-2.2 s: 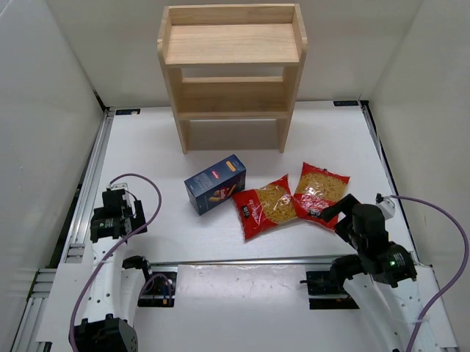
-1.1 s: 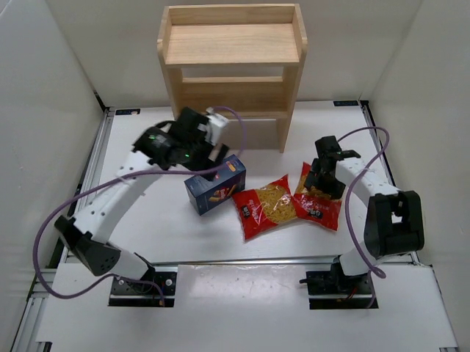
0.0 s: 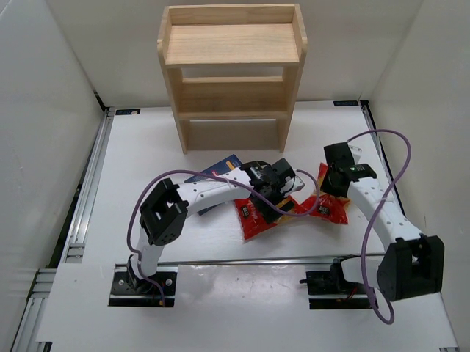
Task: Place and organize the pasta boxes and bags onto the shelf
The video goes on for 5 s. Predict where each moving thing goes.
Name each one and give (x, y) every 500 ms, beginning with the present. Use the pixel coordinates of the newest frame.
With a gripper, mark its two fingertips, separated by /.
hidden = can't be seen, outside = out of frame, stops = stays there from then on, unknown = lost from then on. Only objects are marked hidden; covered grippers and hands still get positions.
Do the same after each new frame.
red pasta bag: (328, 196) (347, 142) (320, 87) (278, 41) (256, 27) (260, 36) (261, 41) stops
red pasta bag: (268, 208) (269, 208) (271, 208) (271, 208) (272, 208) (271, 208) (270, 207) (268, 204) (263, 199) (253, 137) (219, 30)
robot's left gripper: (256, 202)/(271, 222) (249, 197)/(264, 219) (224, 201)/(240, 222) (218, 201)/(234, 221) (216, 202)/(233, 222) (228, 193)/(245, 212) (258, 201)/(273, 220) (269, 205)/(270, 207) (261, 200)/(262, 202) (247, 156)/(249, 158) (201, 11)/(206, 11)
robot's right gripper: (330, 191)/(330, 191) (355, 139)/(355, 139) (369, 49)/(369, 49) outside (267, 8)/(267, 8) outside/(280, 4) (367, 26)/(412, 29) (354, 67)/(396, 70) (354, 76)/(395, 79) (371, 78)/(409, 87) (360, 85)/(395, 96)

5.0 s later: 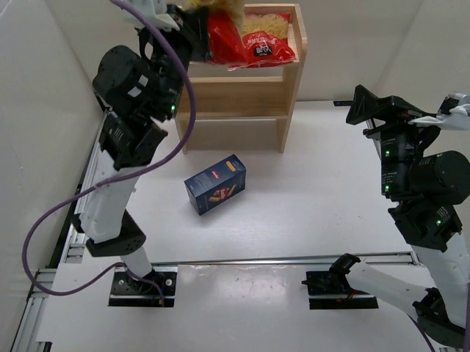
red pasta bag: (218, 26) (216, 16) (219, 24) (213, 27) stops
blue pasta box: (215, 184) (215, 184) (215, 184) (215, 184) (215, 184) (215, 185) (215, 187) (212, 188) (214, 183) (226, 158) (239, 140)
robot's left gripper: (198, 5)/(202, 5) (213, 16)/(217, 15) (211, 15)/(214, 14) (180, 4)/outside (129, 27)/(167, 14) (201, 136)/(226, 150) (215, 167)/(235, 180) (204, 177)/(224, 190) (204, 184)/(214, 189) (218, 136)/(229, 141) (226, 131)/(231, 136)
robot's right gripper: (360, 85)/(395, 96) (367, 95)/(400, 106) (363, 99)/(396, 110) (358, 101)/(391, 111) (279, 125)/(310, 121) (275, 143)/(305, 139) (282, 155)/(311, 151) (283, 155)/(312, 150) (284, 154)/(313, 150) (288, 169)/(313, 175) (274, 170)/(291, 160)

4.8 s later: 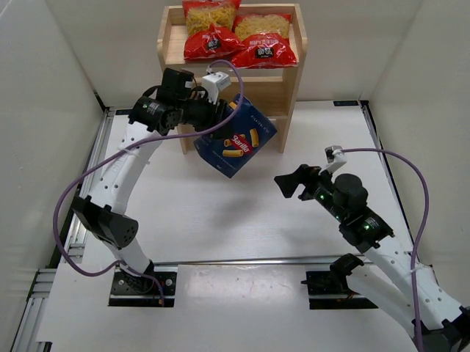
blue pasta box: (235, 136) (244, 141) (248, 134) (248, 127) (250, 125) (252, 126) (250, 126) (247, 128) (239, 137) (239, 157) (246, 143)
robot's left gripper: (224, 129)/(233, 135) (232, 134)/(231, 142) (237, 127)/(232, 137) (235, 120)/(231, 131) (237, 116)/(234, 127) (242, 119)/(239, 130) (239, 118)/(234, 130) (237, 118)/(233, 129) (233, 120)/(233, 130) (223, 119)/(234, 129) (203, 121)/(222, 132)
robot's right gripper: (276, 177)/(296, 175) (276, 170)/(290, 149) (260, 172)/(270, 150) (253, 160)/(267, 141) (251, 154)/(270, 134) (269, 151)/(283, 128) (256, 150)/(265, 128) (252, 144)/(260, 129) (244, 141)/(252, 140) (246, 155)/(252, 164) (253, 142)/(256, 155)

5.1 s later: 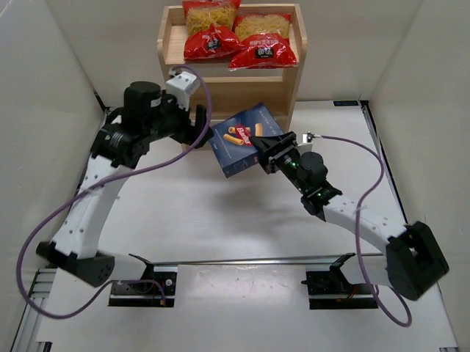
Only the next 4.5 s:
blue pasta box: (247, 140) (223, 103) (221, 93) (223, 92) (229, 91) (237, 93) stops
robot's left gripper: (190, 121)/(213, 132) (156, 130)/(183, 137) (150, 143)/(177, 149) (148, 146)/(175, 152) (147, 147)/(174, 152) (149, 147)/(175, 153) (149, 146)/(175, 152) (148, 147)/(175, 153) (118, 175)/(147, 173) (93, 194)/(122, 185)
robot's right gripper: (251, 137)/(253, 150) (230, 99)/(232, 113) (226, 89)/(228, 102) (230, 85)/(230, 100) (226, 91)/(226, 112) (235, 85)/(241, 108) (220, 93)/(228, 114) (223, 111)/(236, 129) (315, 156)/(341, 168) (339, 174)/(367, 189)

